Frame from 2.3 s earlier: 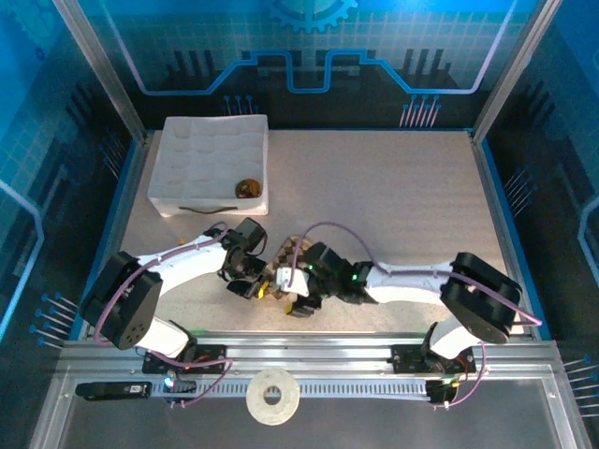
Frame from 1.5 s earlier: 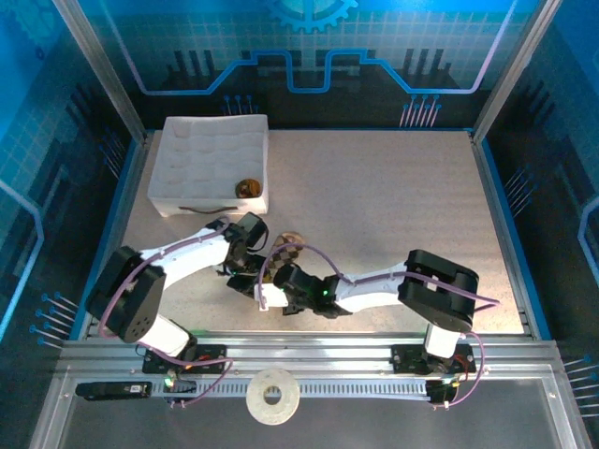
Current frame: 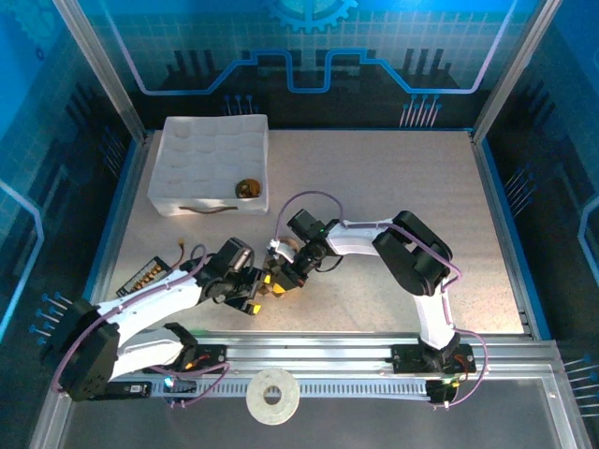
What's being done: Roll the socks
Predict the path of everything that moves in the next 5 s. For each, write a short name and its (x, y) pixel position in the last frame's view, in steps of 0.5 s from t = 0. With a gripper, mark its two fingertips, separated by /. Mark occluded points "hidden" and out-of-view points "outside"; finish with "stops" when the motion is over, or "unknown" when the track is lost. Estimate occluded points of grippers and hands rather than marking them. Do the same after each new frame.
robot's left gripper: (259, 304)/(267, 283) (268, 292)/(269, 289) (267, 296)/(268, 295) (266, 294)/(267, 292) (246, 291)/(254, 269) (258, 292)/(265, 278) (264, 288)/(265, 285) (265, 288)/(267, 286) (254, 290)/(267, 270) (249, 281)/(263, 259) (257, 290)/(268, 275)
robot's right gripper: (278, 289)/(278, 289) (278, 290)/(279, 289) (284, 307)/(285, 284) (280, 292)/(280, 292) (276, 287)/(276, 286) (275, 286)/(275, 286) (287, 296)/(289, 281) (276, 296)/(277, 281) (273, 285)/(273, 285) (280, 283)/(280, 282) (279, 282)/(280, 281)

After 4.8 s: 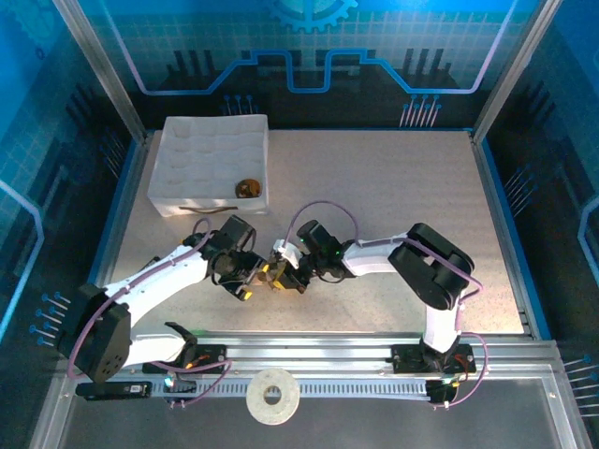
robot's left gripper: (250, 291)/(263, 272) (266, 284)/(270, 278) (270, 284)/(274, 280) (270, 283)/(275, 278) (260, 284)/(274, 265) (257, 283)/(272, 261) (273, 270)/(276, 266) (268, 283)/(269, 280) (270, 285)/(272, 282) (270, 285)/(273, 282) (253, 282)/(270, 256)
robot's right gripper: (279, 282)/(279, 282) (281, 281)/(281, 280) (289, 295)/(293, 281) (284, 288)/(287, 273) (285, 277)/(285, 276) (288, 275)/(289, 274) (289, 273)/(289, 273) (285, 284)/(287, 276) (287, 297)/(292, 277) (281, 289)/(284, 279) (286, 277)/(287, 276)

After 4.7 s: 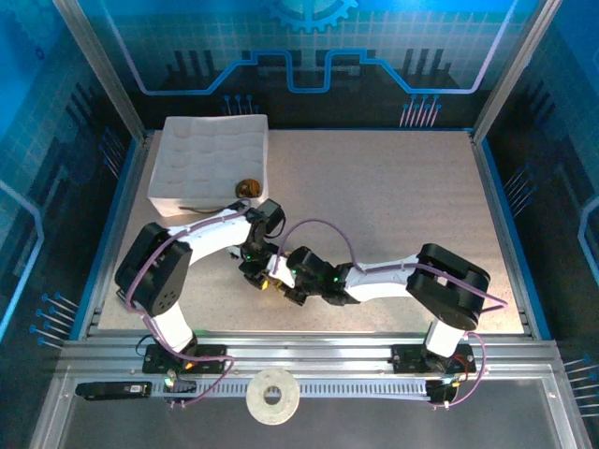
robot's left gripper: (265, 286)/(276, 273) (259, 274)/(274, 251) (272, 279)/(282, 267) (276, 278)/(282, 271) (280, 282)/(286, 276) (281, 282)/(286, 276) (269, 284)/(284, 267) (264, 272)/(280, 248) (275, 279)/(288, 264) (278, 276)/(282, 272) (275, 281)/(278, 278)
robot's right gripper: (283, 281)/(283, 281) (287, 276)/(287, 275) (288, 275)/(288, 275) (288, 277)/(291, 272) (298, 294)/(305, 276) (290, 287)/(296, 271) (290, 274)/(291, 273) (295, 272)/(295, 272) (297, 271)/(297, 271) (296, 289)/(303, 274) (287, 290)/(294, 274)

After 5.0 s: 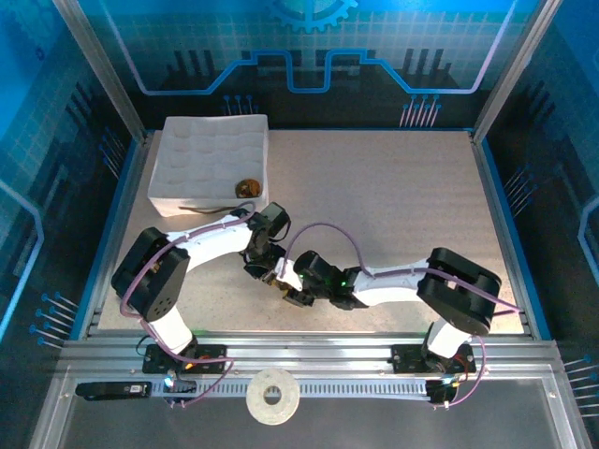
robot's left gripper: (275, 281)/(278, 278) (260, 284)/(272, 268) (257, 280)/(273, 254) (259, 276)/(275, 257) (267, 266)/(273, 258) (265, 270)/(271, 262) (264, 272)/(272, 260) (264, 276)/(277, 254) (264, 277)/(277, 257) (265, 277)/(277, 258) (268, 277)/(270, 272)
robot's right gripper: (287, 291)/(294, 274) (281, 275)/(281, 275) (288, 276)/(289, 276) (289, 275)/(289, 274) (291, 279)/(296, 274) (293, 253)/(298, 250) (283, 267)/(284, 266) (281, 270)/(283, 269) (280, 270)/(282, 269) (278, 270)/(281, 268) (283, 262)/(288, 259)

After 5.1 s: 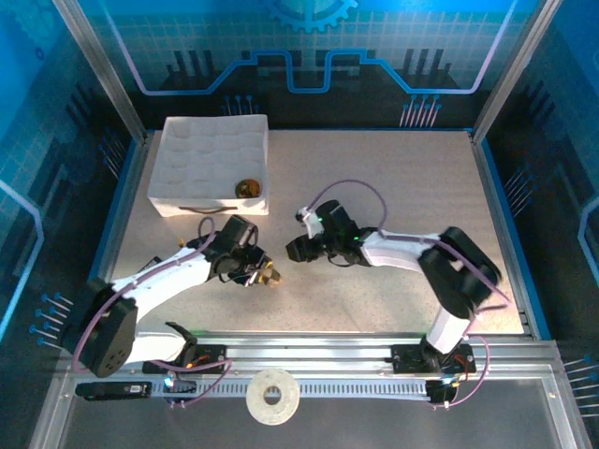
brown argyle sock: (268, 274) (251, 242) (235, 210) (223, 193) (219, 198) (214, 204) (212, 204) (212, 204) (212, 204) (212, 204) (215, 199)
dark brown rolled sock: (248, 189) (248, 189) (248, 189) (247, 192) (243, 199) (240, 206) (240, 206) (240, 206) (240, 206) (240, 206) (241, 200)
robot's left gripper: (265, 272)/(268, 267) (210, 186)/(213, 180) (213, 184)/(218, 180) (219, 184)/(225, 180) (212, 195)/(222, 190) (203, 197)/(228, 181) (202, 193)/(221, 179) (206, 213)/(231, 189) (158, 269)/(191, 252) (178, 235)/(209, 225) (178, 225)/(209, 217)
robot's right gripper: (287, 251)/(294, 248) (302, 233)/(311, 227) (315, 238)/(325, 229) (326, 246)/(337, 237) (325, 240)/(340, 225) (318, 230)/(334, 211) (317, 231)/(333, 213) (342, 221)/(375, 205) (394, 241)/(429, 232) (381, 224)/(413, 215) (384, 210)/(416, 204)

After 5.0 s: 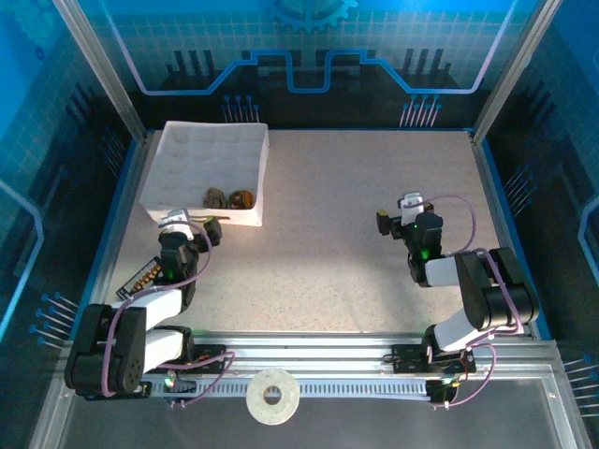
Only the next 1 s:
robot's left gripper: (178, 225)/(209, 217) (177, 210)/(209, 204) (187, 202)/(218, 198)

